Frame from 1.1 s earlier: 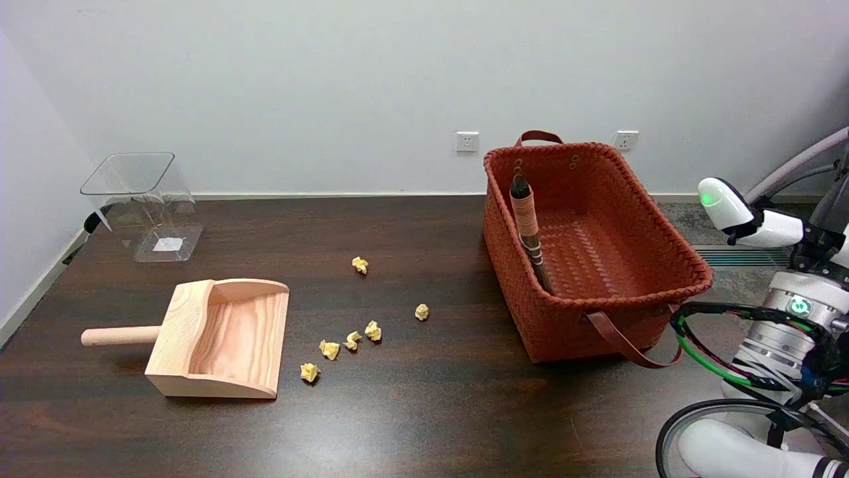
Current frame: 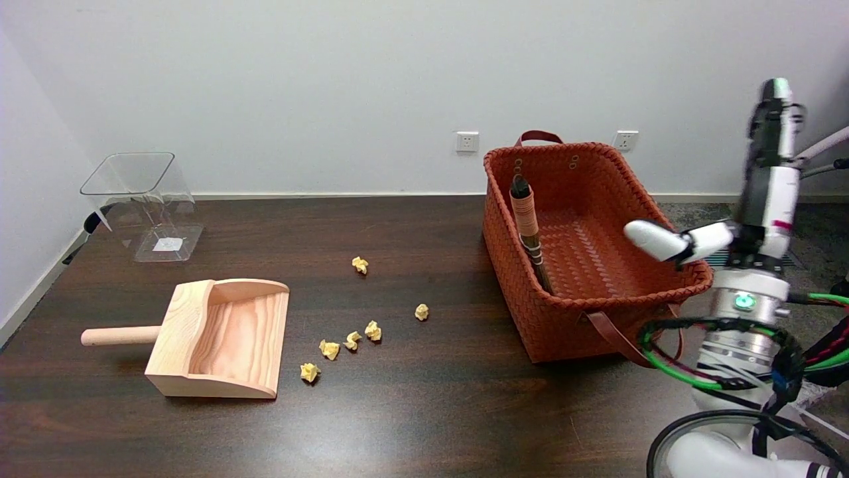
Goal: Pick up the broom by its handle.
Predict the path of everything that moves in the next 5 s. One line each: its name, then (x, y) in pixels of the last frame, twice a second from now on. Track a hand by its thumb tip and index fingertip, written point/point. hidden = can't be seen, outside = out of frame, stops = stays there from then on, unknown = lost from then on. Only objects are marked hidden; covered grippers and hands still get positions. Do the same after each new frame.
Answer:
small broom with brown and black handle: (535, 250) (535, 250) (535, 250) (535, 250) (535, 250) (535, 250) (535, 251) (539, 255) (543, 250) (557, 227) (569, 190)
white five-fingered robot hand: (630, 230)/(777, 82) (544, 274)/(643, 98) (497, 287)/(565, 112) (485, 278)/(543, 120) (479, 268)/(534, 126) (470, 259)/(512, 146) (460, 247)/(485, 184) (461, 226)/(504, 222) (484, 199)/(507, 212) (502, 167)/(521, 183) (506, 123)/(526, 141)

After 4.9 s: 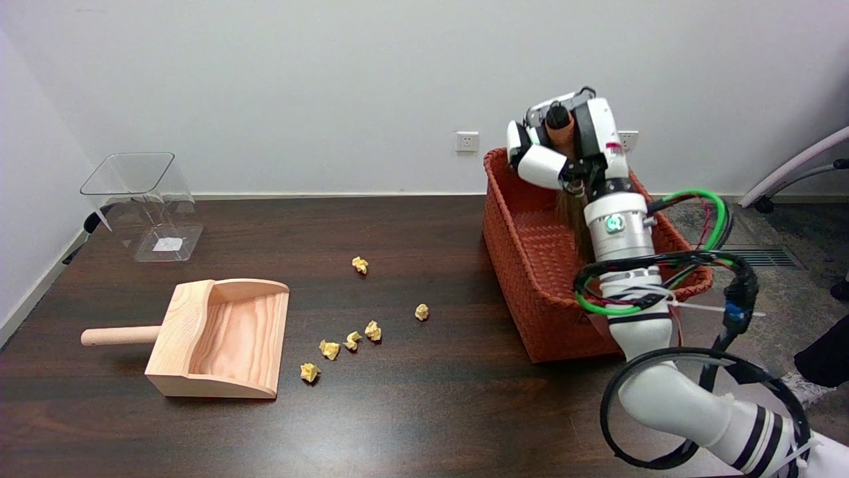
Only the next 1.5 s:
small broom with brown and black handle: (574, 191) (548, 185) (522, 179) (501, 174)
white five-fingered robot hand: (513, 125)/(533, 143) (475, 113)/(499, 133) (438, 102)/(465, 123) (407, 93)/(438, 116)

